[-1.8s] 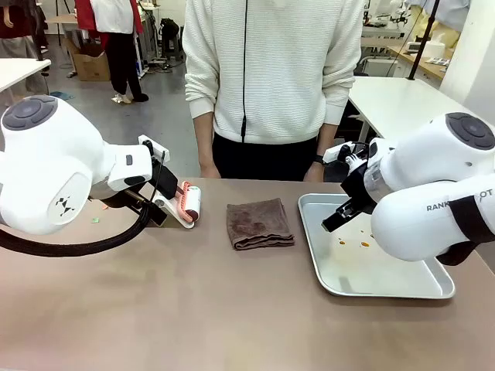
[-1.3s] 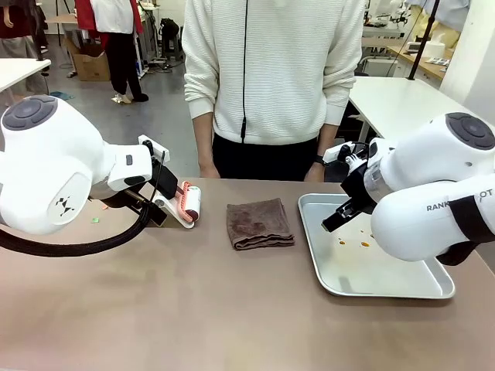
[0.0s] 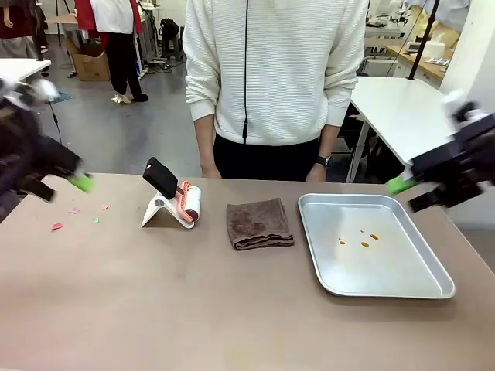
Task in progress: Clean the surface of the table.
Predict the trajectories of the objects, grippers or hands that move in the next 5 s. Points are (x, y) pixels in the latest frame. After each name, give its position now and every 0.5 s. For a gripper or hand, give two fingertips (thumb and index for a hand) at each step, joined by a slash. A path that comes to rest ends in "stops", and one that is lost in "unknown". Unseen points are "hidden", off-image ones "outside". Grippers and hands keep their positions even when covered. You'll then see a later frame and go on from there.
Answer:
robot's left gripper: (94, 194)/(61, 201) outside outside outside outside (19, 119)/(5, 143) (106, 139)/(84, 149) (135, 167)/(111, 176) (135, 167)/(111, 176) (153, 160)/(130, 174) (166, 161)/(142, 177)
robot's right gripper: (406, 210)/(385, 192) outside outside outside outside (454, 191)/(438, 165) (339, 192)/(309, 179) (293, 216)/(262, 206) (292, 216)/(261, 206) (300, 209)/(269, 203) (291, 215)/(261, 210)

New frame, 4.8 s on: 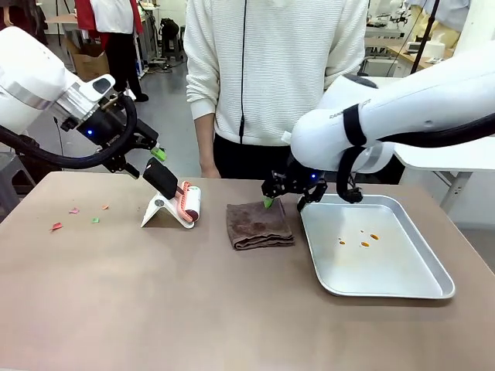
pink lint roller with black handle: (176, 192) (176, 192) (176, 192) (176, 192) (177, 192) (177, 192) (178, 187) (180, 166) (179, 146) (116, 145) (93, 155)
folded brown cloth: (259, 224) (259, 224) (259, 224) (255, 225) (251, 225) (247, 226) (246, 224) (243, 215) (251, 196) (289, 192) (346, 185)
robot's left gripper: (164, 161)/(140, 176) (165, 163)/(141, 179) (164, 167)/(139, 182) (158, 175)/(151, 180) (156, 176)/(155, 177) (157, 175)/(153, 178) (158, 173)/(154, 176) (160, 155)/(156, 159) (151, 138)/(149, 142) (81, 133)/(81, 138) outside
robot's right gripper: (298, 210)/(268, 205) (285, 225)/(256, 220) (285, 226)/(255, 220) (282, 226)/(256, 221) (268, 225)/(265, 224) (267, 226)/(266, 225) (267, 225)/(266, 225) (258, 206)/(257, 205) (257, 183)/(256, 182) (297, 172)/(297, 171) (396, 162)/(397, 160)

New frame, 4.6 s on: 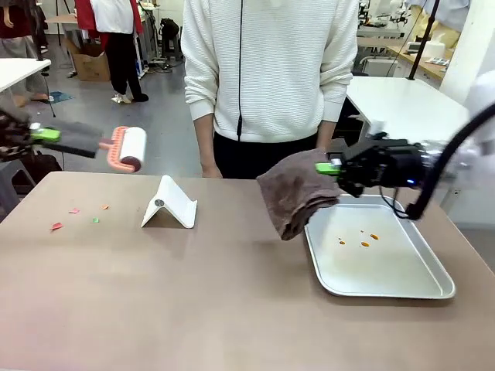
pink lint roller with black handle: (104, 145) (90, 157) (76, 170) (66, 179) stops
folded brown cloth: (297, 191) (358, 183) (418, 175) (456, 171) (458, 172) (458, 172) (458, 172) (458, 172) (415, 186) (413, 221) (392, 233)
hand on the right: outside outside outside (304, 185)/(310, 193) (304, 184)/(311, 192) (314, 168)/(329, 183) (323, 153)/(346, 174) (323, 153)/(345, 174) (320, 154)/(342, 175) stops
robot's left gripper: (64, 136)/(64, 142) outside (3, 177)/(7, 183) (13, 175)/(17, 181) stops
robot's right gripper: (311, 172)/(311, 171) (420, 158)/(421, 157) (489, 154)/(490, 153) (485, 156)/(486, 155) (485, 156)/(487, 155) (485, 156)/(487, 155) (485, 156)/(487, 155) (484, 156)/(486, 155) (434, 171)/(434, 170) (424, 205)/(423, 204) (395, 222)/(395, 221)

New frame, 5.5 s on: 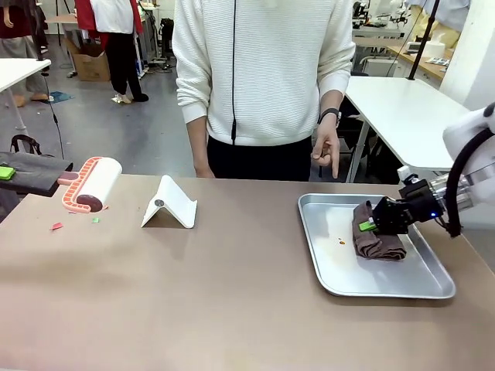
folded brown cloth: (377, 233) (356, 236) (341, 238) (350, 234) (369, 228) (364, 209) (371, 189) (422, 173) (460, 184) stops
hand on the left: (215, 187)/(209, 195) (208, 189)/(202, 197) (201, 191)/(195, 198) (198, 190)/(192, 197) (208, 187)/(201, 195) (225, 184)/(218, 192) (236, 181)/(229, 189) (228, 181)/(221, 189) (225, 182)/(219, 190) (226, 178)/(220, 186) (229, 179)/(223, 187)
hand on the right: (313, 157)/(335, 178) (308, 172)/(322, 185) (303, 184)/(311, 191) (300, 186)/(307, 194) (298, 185)/(305, 192) (311, 185)/(317, 192) (319, 185)/(325, 193) (311, 185)/(317, 193) (310, 184)/(317, 192) stops
robot's right gripper: (363, 230)/(362, 229) (335, 237)/(335, 236) (324, 241)/(324, 241) (340, 236)/(340, 235) (369, 232)/(368, 231) (378, 214)/(378, 213) (386, 173)/(387, 172) (433, 146)/(435, 144) (492, 164)/(493, 163) stops

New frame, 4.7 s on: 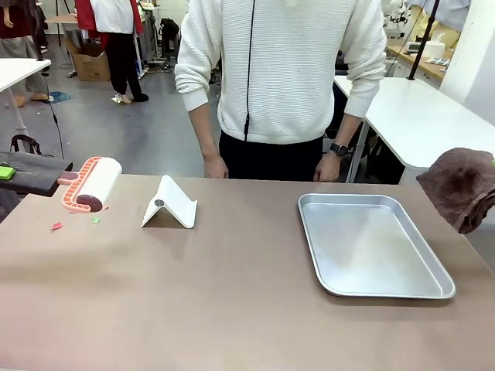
pink lint roller with black handle: (63, 180) (63, 180) (42, 187) (22, 193) (2, 199) hidden hidden (5, 215) (13, 218) (24, 218) (45, 214)
robot's left gripper: (11, 176)/(14, 182) (11, 176)/(14, 182) (11, 176)/(14, 182) outside outside outside outside outside outside outside (2, 208)/outside

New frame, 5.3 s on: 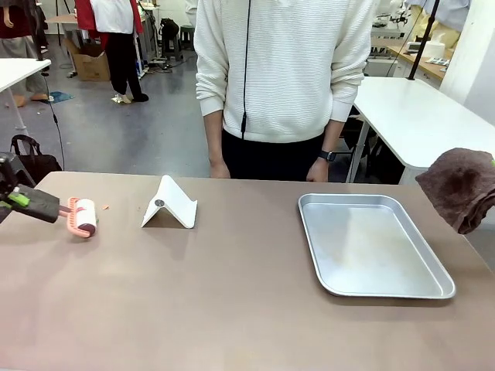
pink lint roller with black handle: (61, 211) (76, 200) (91, 190) (58, 175) (23, 173) hidden hidden hidden (10, 201) (18, 203) (26, 206)
red paper scrap: (80, 209) (95, 201) (109, 194) (79, 177) (41, 172) hidden hidden hidden (21, 200) (35, 203) (45, 208)
green paper scrap: (95, 220) (103, 210) (111, 199) (79, 182) (41, 179) hidden hidden hidden (20, 205) (34, 208) (44, 213)
robot's left gripper: (25, 205)/(20, 209) (57, 198)/(52, 201) (62, 185)/(58, 188) (18, 161)/(16, 165) outside outside outside outside outside outside outside

